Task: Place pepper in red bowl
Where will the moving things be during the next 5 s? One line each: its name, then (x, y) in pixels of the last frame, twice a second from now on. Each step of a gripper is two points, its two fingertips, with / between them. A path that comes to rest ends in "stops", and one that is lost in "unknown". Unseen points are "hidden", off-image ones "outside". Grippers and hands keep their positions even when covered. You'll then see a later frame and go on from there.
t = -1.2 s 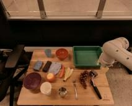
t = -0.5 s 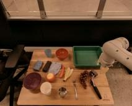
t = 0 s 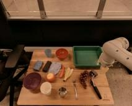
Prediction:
robot's right gripper: (101, 74)/(98, 62) (101, 74)/(98, 62) (102, 74)/(98, 62) (97, 72)/(90, 60) (82, 71)/(73, 62) (81, 71)/(72, 63) (77, 70)/(67, 63) (66, 71)/(56, 65) (64, 73)/(55, 68) (65, 74)/(55, 70) (65, 75)/(56, 71)

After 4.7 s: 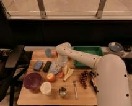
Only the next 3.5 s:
red pepper: (62, 72) (62, 72) (62, 70) (62, 64) (62, 52) (61, 48) (61, 51) (62, 53)
robot's right gripper: (65, 74)/(55, 70) (64, 75)/(57, 72) (62, 72)/(61, 72) (62, 66)/(62, 65) (62, 52)/(62, 51) (62, 49)/(61, 47) (64, 56)/(60, 48) (64, 57)/(59, 47)

